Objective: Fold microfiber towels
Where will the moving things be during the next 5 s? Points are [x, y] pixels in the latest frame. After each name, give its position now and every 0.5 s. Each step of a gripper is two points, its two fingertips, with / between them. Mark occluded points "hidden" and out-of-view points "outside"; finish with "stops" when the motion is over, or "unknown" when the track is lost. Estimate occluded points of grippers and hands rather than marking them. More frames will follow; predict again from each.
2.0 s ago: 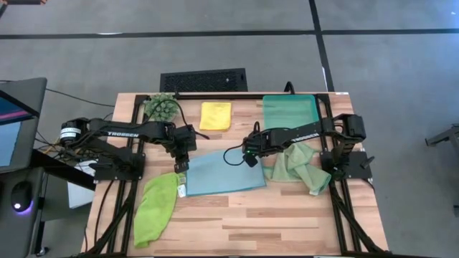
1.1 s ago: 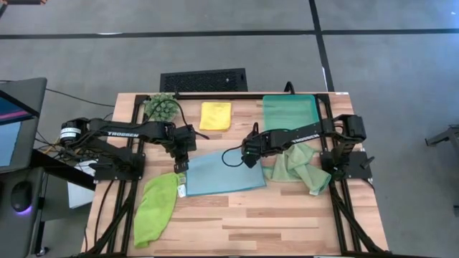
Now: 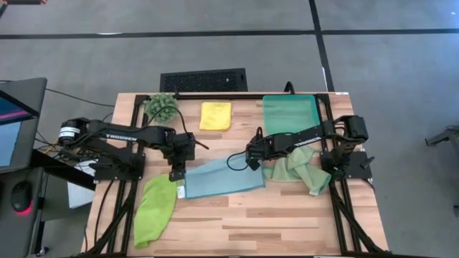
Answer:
robot's right gripper: [260, 151]/[260, 151] [253, 147]/[255, 146] [246, 152]/[251, 147] [249, 149]/[250, 147] [253, 149]/[253, 149] [256, 145]/[256, 145] [255, 143]/[259, 141] [243, 144]/[248, 140] [245, 143]/[248, 140] stops

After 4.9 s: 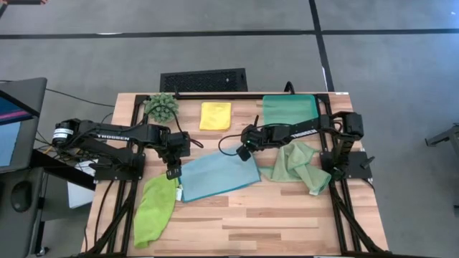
light blue microfiber towel: [219, 173] [215, 171] [210, 170] [208, 169] [209, 168] [220, 168] [222, 168] [224, 168] [219, 178] stops
robot's left gripper: [180, 168]/[180, 168] [183, 165]/[183, 165] [178, 161]/[178, 161] [184, 161]/[184, 161] [181, 158]/[181, 158] [186, 156]/[187, 159] [197, 174]/[197, 179] [200, 193]/[200, 193] [210, 200]/[210, 200] [211, 203]/[210, 208] [207, 191]/[205, 199]
robot's right gripper: [246, 145]/[247, 144] [253, 141]/[253, 141] [253, 141]/[254, 141] [226, 160]/[227, 160] [232, 177]/[232, 177] [243, 166]/[243, 166] [238, 182]/[238, 182] [243, 166]/[243, 166] [239, 153]/[239, 153] [220, 189]/[220, 189] [220, 209]/[220, 208]

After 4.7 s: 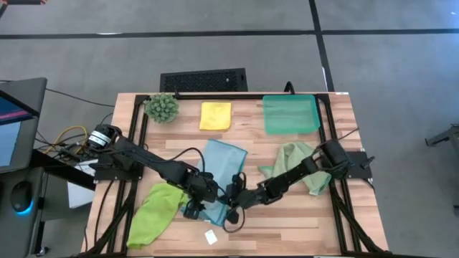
light blue microfiber towel: [217, 182] [215, 177] [216, 171] [216, 175] stops
robot's left gripper: [208, 200]/[205, 209] [207, 186]/[205, 194] [211, 181]/[210, 187] [207, 196]/[205, 203] [206, 196]/[205, 203] [206, 196]/[205, 203] [206, 196]/[205, 203] [206, 197]/[205, 203] [208, 203]/[205, 210] [204, 212]/[201, 219] [202, 212]/[199, 220]
robot's right gripper: [217, 200]/[217, 200] [224, 206]/[224, 206] [235, 178]/[235, 178] [231, 176]/[231, 176] [227, 177]/[227, 177] [230, 180]/[230, 179] [229, 176]/[229, 176] [228, 185]/[228, 185] [234, 202]/[234, 201] [240, 214]/[241, 211] [242, 213]/[243, 208]

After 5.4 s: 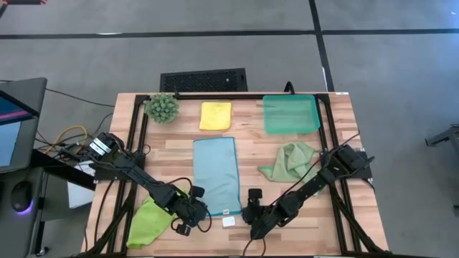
robot's left gripper: [201, 213]/[200, 218] [202, 214]/[201, 215] [201, 215]/[201, 215] [201, 215]/[201, 215] [200, 216]/[200, 216] [200, 216]/[200, 216] [201, 215]/[201, 215] [200, 208]/[200, 208] [198, 203]/[198, 203] [197, 197]/[197, 197] [191, 207]/[191, 207]
robot's right gripper: [242, 214]/[242, 209] [242, 211]/[242, 206] [241, 216]/[240, 205] [245, 219]/[243, 211] [243, 214]/[240, 207] [241, 211]/[239, 207] [238, 207]/[237, 206] [231, 205]/[231, 205] [232, 218]/[232, 218] stops

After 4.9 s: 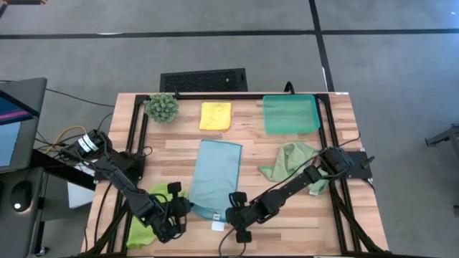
light blue microfiber towel: [214, 181] [213, 183] [211, 186] [210, 188] [210, 188] [210, 188] [210, 189] [210, 189] stops
robot's left gripper: [194, 204]/[194, 204] [191, 220]/[191, 220] [191, 226]/[191, 226] [193, 227]/[193, 228] [191, 226]/[188, 234] [190, 226]/[185, 234] [189, 228]/[186, 234] [190, 227]/[189, 229] stops
robot's right gripper: [230, 220]/[230, 220] [231, 221]/[231, 221] [236, 225]/[236, 225] [236, 225]/[236, 225] [236, 226]/[236, 225] [235, 227]/[235, 225] [235, 227]/[235, 224] [233, 232]/[232, 226] [231, 235]/[229, 224] [233, 232]/[232, 223] [234, 224]/[234, 224]

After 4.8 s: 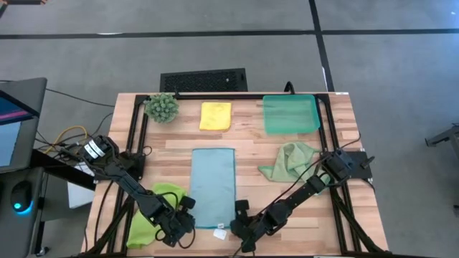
light blue microfiber towel: [213, 188] [213, 185] [221, 199] [224, 201] [229, 198] [229, 197] [230, 196] [231, 196] [230, 191] stops
robot's left gripper: [191, 225]/[191, 226] [195, 227]/[195, 227] [201, 238]/[201, 238] [200, 203]/[200, 203] [214, 180]/[214, 180] [215, 172]/[215, 174] [218, 179]/[216, 185] [218, 181]/[218, 181] [215, 177]/[215, 177] [219, 174]/[219, 174] [218, 172]/[218, 172]
robot's right gripper: [233, 227]/[233, 223] [237, 218]/[237, 217] [244, 225]/[244, 225] [236, 205]/[236, 205] [251, 188]/[251, 188] [250, 185]/[250, 183] [251, 178]/[253, 172] [248, 196]/[248, 196] [249, 185]/[249, 185] [249, 178]/[249, 178] [251, 174]/[251, 174]

